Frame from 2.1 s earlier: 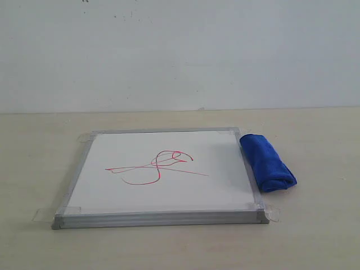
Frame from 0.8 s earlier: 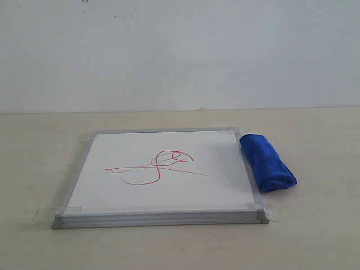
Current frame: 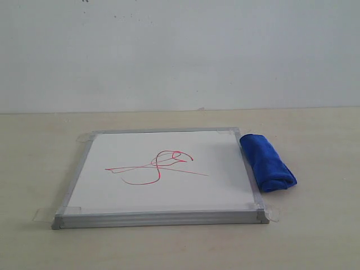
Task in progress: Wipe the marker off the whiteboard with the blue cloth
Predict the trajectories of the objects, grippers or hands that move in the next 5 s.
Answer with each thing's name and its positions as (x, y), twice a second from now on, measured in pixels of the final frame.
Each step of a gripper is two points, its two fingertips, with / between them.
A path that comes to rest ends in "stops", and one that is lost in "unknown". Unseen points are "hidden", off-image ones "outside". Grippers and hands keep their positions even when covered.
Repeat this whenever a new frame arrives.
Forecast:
blue cloth: (267, 163) (267, 163) (267, 163) (267, 163) (267, 163) (267, 163) (267, 163) (267, 163) (268, 162) (256, 161) (235, 160)
robot's right gripper: outside outside (293, 112)/(293, 112) (245, 133)/(277, 132) (254, 142)/(285, 142) (250, 152)/(280, 151) (249, 161)/(278, 159) (248, 165)/(277, 163) (259, 166)/(269, 166) (258, 137)/(268, 136) (209, 141)/(218, 138)

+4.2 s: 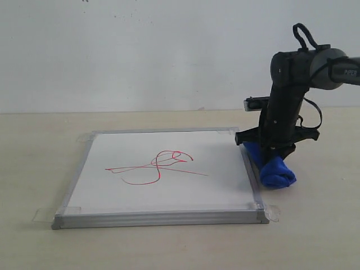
blue cloth: (269, 161) (248, 161) (227, 160) (207, 161) (201, 163) (218, 159) (219, 156) (188, 155) (188, 152) (170, 154) (199, 147)
robot's right gripper: (259, 164)/(269, 163) (252, 135)/(262, 134) (201, 142)/(210, 139) (199, 162)/(209, 161) (190, 169)/(200, 167) (219, 160)/(228, 156) (180, 172)/(190, 169) (185, 157)/(194, 156) (186, 157)/(195, 155) (166, 156)/(175, 156) (193, 152)/(202, 150)

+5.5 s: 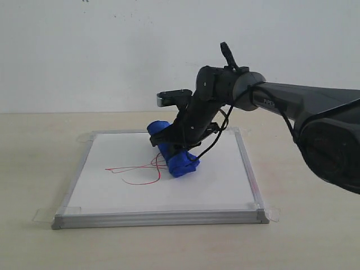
blue cloth: (173, 149) (193, 145) (141, 164) (120, 179) (140, 176) (154, 161) (118, 161) (141, 154) (122, 156) (102, 159) (108, 155)
robot's right gripper: (166, 154)/(175, 152) (190, 148)/(198, 146) (119, 176)/(128, 172) (173, 167)/(181, 164) (129, 191)/(138, 185) (162, 166)/(172, 165) (97, 165)/(108, 164) (153, 156)/(161, 150) (92, 171)/(102, 167) (117, 156)/(127, 154) (96, 166)/(104, 160)

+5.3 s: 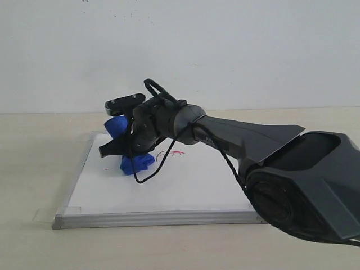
blue cloth: (128, 145) (117, 148) (108, 152) (111, 153) (137, 143) (87, 163) (111, 149) (111, 155) (158, 147) (173, 145) (170, 144)
robot's right gripper: (127, 153)/(136, 150) (87, 166)/(96, 160) (124, 147)/(134, 146) (77, 174)/(85, 167) (133, 151)/(143, 150) (80, 169)/(90, 165) (107, 154)/(116, 151) (108, 164)/(117, 160) (155, 153)/(163, 148) (163, 149)/(170, 143) (154, 147)/(161, 140)

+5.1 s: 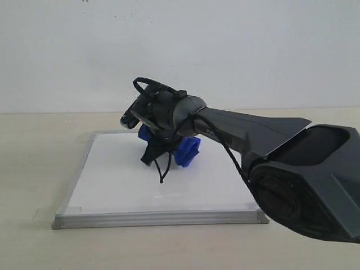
blue cloth: (169, 143) (159, 144) (150, 144) (154, 145) (167, 146) (195, 144) (134, 164) (101, 156) (114, 158) (136, 157) (163, 143)
robot's right gripper: (167, 146)/(173, 138) (137, 153)/(145, 147) (164, 148)/(172, 143) (141, 154)/(150, 150) (170, 155)/(177, 149) (197, 152)/(205, 147) (133, 168)/(141, 162) (98, 162)/(108, 156) (109, 164)/(119, 157) (131, 160)/(140, 153) (160, 147)/(169, 139)

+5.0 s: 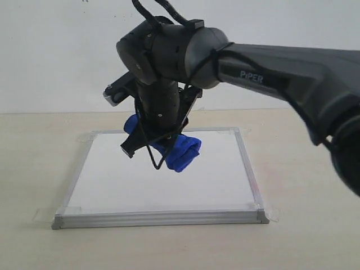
blue cloth: (163, 143) (247, 154) (268, 153) (280, 150) (273, 158) (266, 161) (267, 162) (269, 164) (271, 167) (275, 165) (278, 165)
robot's right gripper: (160, 147)/(169, 139) (232, 149)/(242, 144) (274, 159)/(287, 160) (267, 151)/(279, 151) (262, 160)/(274, 160) (254, 161)/(264, 161) (259, 163)/(270, 163) (259, 163)/(269, 163) (251, 165)/(276, 164) (248, 143)/(274, 143) (272, 149)/(276, 148)

